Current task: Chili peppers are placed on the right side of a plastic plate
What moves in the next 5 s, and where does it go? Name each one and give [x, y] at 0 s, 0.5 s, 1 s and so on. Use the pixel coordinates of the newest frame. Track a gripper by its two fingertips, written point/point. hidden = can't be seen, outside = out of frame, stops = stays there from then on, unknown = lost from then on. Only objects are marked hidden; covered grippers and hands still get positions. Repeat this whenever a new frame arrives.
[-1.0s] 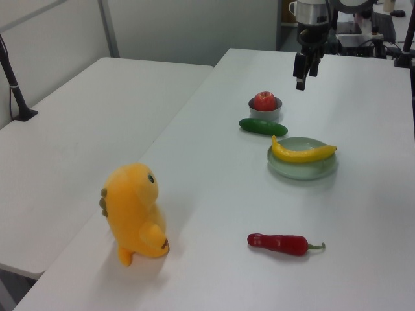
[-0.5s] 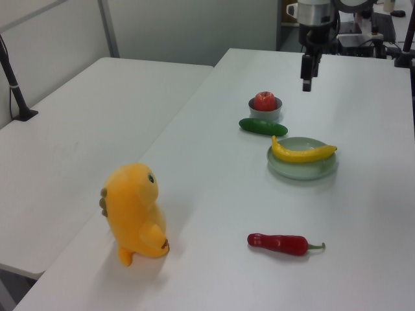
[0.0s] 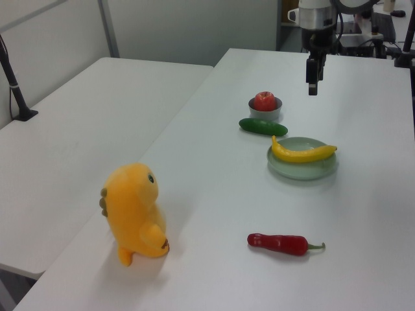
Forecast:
red chili pepper: [284, 244] [284, 244] [284, 244] [284, 244] [284, 244] [284, 244] [281, 235] [264, 202] [254, 165] [255, 147] [252, 132]
gripper: [318, 82]/[312, 96] [302, 104]/[294, 119] [290, 142]/[278, 160] [290, 182]/[282, 204] [290, 220]/[284, 247] [282, 234]/[278, 252] [278, 235]/[276, 246] [258, 196]/[254, 204] [251, 160]/[246, 167] [253, 145]/[248, 151] [251, 129]/[245, 135]

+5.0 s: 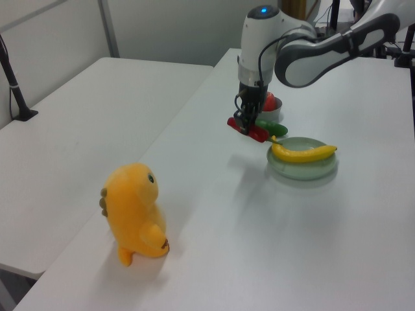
red chili pepper: [252, 131] [253, 117] [284, 112] [307, 116] [321, 126] [325, 134] [326, 139] stops
gripper: [251, 127]/[245, 133] [253, 114]/[247, 119] [280, 109]/[276, 116] [307, 115]/[305, 122] [318, 125]/[317, 132] [321, 122]/[319, 137] [315, 110]/[312, 128] [303, 78]/[290, 91] [295, 80]/[281, 92] [296, 85]/[283, 97] [302, 84]/[290, 97]

